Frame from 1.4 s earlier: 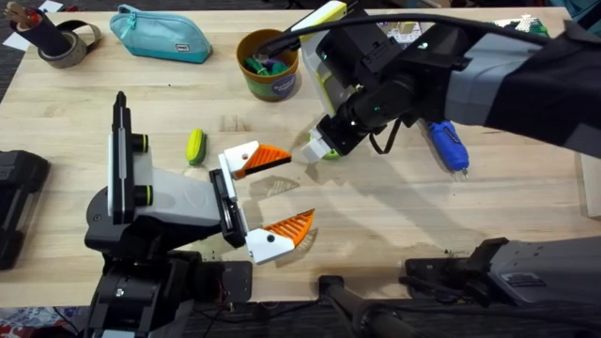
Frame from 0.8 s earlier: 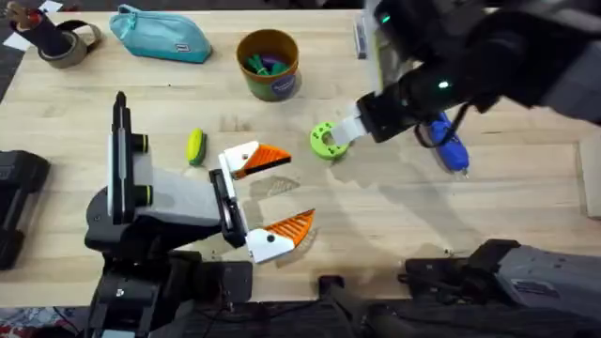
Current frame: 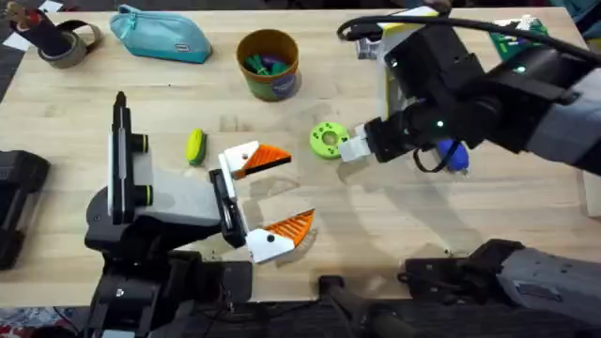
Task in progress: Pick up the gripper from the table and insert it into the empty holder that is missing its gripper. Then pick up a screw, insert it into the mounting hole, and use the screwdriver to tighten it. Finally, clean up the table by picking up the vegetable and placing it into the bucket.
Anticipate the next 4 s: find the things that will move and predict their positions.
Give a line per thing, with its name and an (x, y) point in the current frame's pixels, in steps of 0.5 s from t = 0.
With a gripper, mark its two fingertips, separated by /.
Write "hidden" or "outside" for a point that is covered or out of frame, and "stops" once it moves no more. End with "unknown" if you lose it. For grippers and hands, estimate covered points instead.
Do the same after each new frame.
robot's right gripper: (349, 150)/(380, 138) (336, 144)/(365, 132) (336, 146)/(364, 135) (336, 140)/(355, 133) (339, 143)/(354, 137) (341, 143)/(350, 139) (344, 142)/(347, 141) (346, 141)/(346, 141) (346, 135)/(346, 135)

